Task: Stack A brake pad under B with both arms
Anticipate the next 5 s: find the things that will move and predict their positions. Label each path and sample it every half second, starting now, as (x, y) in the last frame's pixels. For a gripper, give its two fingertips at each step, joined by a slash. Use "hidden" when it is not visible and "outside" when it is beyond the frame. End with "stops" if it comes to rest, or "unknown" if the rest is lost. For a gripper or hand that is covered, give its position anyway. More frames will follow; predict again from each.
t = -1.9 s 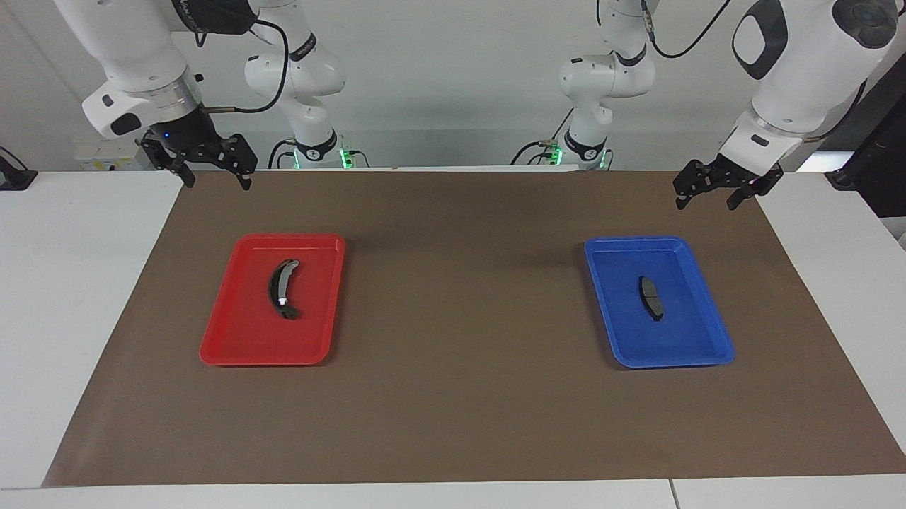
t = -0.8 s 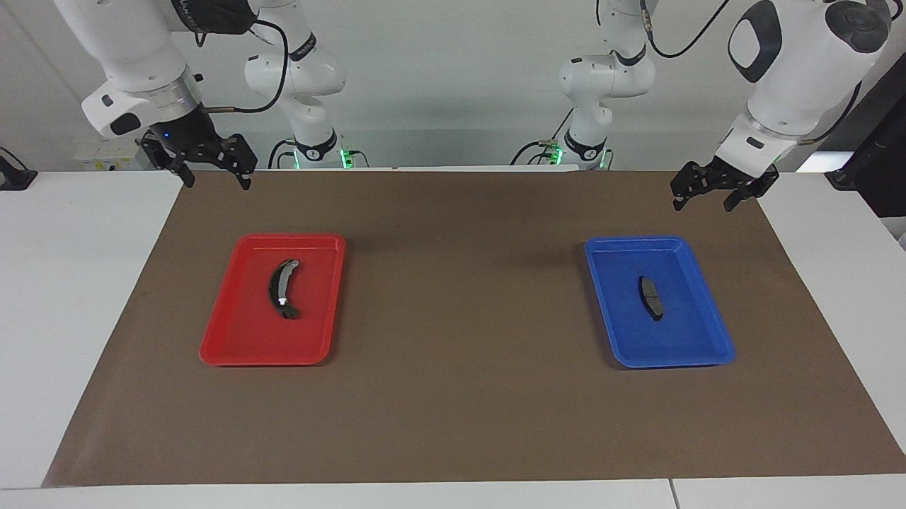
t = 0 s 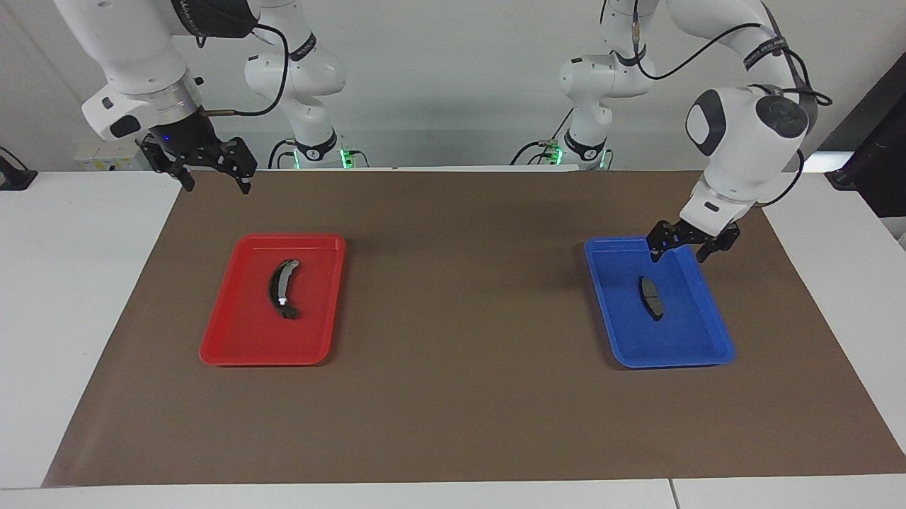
small dark brake pad: (651, 297) (651, 297) (651, 297) (654, 298) (655, 298) (623, 300) (533, 295) (482, 295) stops
curved grey and black brake shoe: (283, 288) (283, 288) (283, 288) (283, 288) (283, 288) (282, 288) (277, 287) (295, 286) (327, 283) (359, 278) (400, 276)
robot's left gripper: (660, 255)/(703, 255) (649, 295)/(688, 294) (644, 303)/(680, 302) (641, 301)/(674, 301) (651, 302)/(666, 302) (618, 304)/(635, 306) (507, 290)/(524, 292) (468, 300)/(483, 302) (467, 304)/(483, 305) (470, 302)/(504, 300) (556, 286)/(597, 286)
robot's right gripper: (191, 186)/(244, 189) (229, 241)/(275, 242) (250, 286)/(290, 284) (256, 293)/(295, 288) (259, 294)/(296, 287) (269, 294)/(287, 291) (258, 293)/(278, 290) (292, 288)/(312, 286) (307, 287)/(326, 284) (343, 282)/(362, 280) (392, 279)/(410, 277)

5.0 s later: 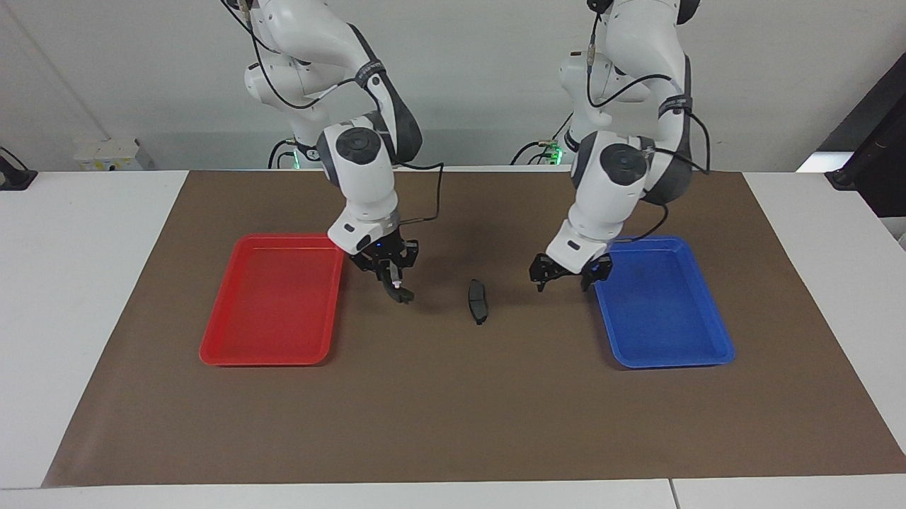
curved grey and black brake shoe: (394, 274) (463, 287) (474, 288) (477, 291) stops
robot's left gripper: (545, 288)/(585, 287) (649, 254)/(693, 259) (685, 209)/(730, 215) (683, 204)/(728, 209) (680, 205)/(726, 208) (676, 202)/(722, 205) (681, 196)/(729, 199) stops
robot's right gripper: (383, 278)/(402, 277) (450, 289)/(468, 288) (458, 293)/(475, 292) (462, 296)/(479, 295) (464, 297)/(482, 296) (464, 297)/(482, 296) (456, 298)/(486, 296) (453, 296)/(490, 294) (445, 302)/(484, 301) (373, 303)/(418, 306) (243, 252)/(294, 257)

